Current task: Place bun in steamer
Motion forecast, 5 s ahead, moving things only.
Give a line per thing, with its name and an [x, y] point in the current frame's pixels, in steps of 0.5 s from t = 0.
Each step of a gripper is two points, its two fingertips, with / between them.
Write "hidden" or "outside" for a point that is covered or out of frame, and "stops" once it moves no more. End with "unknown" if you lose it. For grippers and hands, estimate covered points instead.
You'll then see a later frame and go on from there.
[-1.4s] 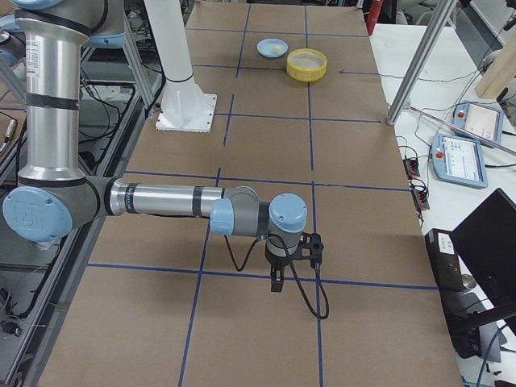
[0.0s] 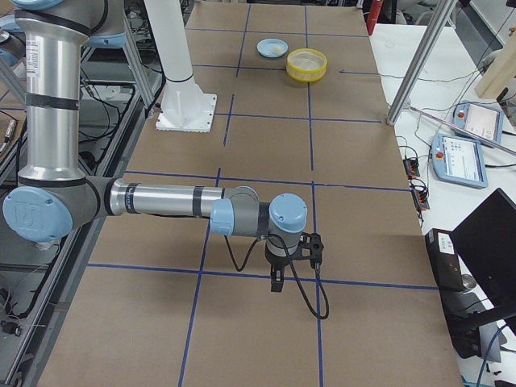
white bun: [277, 49] [277, 49] [277, 49] [277, 49] [277, 49] [277, 49] [277, 49] [277, 49] [277, 49] [280, 44] [286, 33]
right gripper: outside outside [281, 30]/[281, 27] [279, 37]/[279, 34] [276, 48]/[277, 44] [275, 50]/[276, 46] [274, 52]/[275, 49] [275, 52]/[275, 49] [275, 52]/[276, 49] [278, 47]/[278, 44] [284, 35]/[284, 32]

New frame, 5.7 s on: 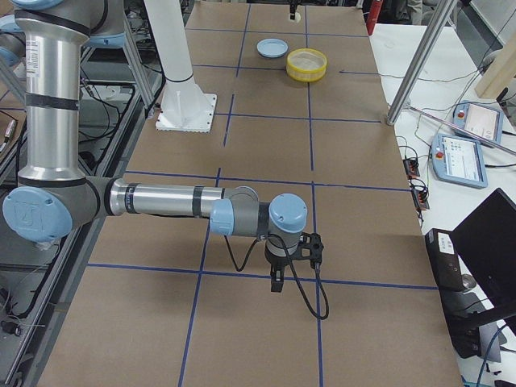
white bun: [295, 17] [306, 44] [307, 52] [306, 57] [305, 62] stops
right gripper: [293, 19]/[293, 16] [305, 46]/[305, 43] [305, 54]/[306, 51] [304, 59]/[305, 56] [303, 65]/[304, 60] [309, 41]/[309, 37] [313, 23]/[313, 20] outside outside outside outside

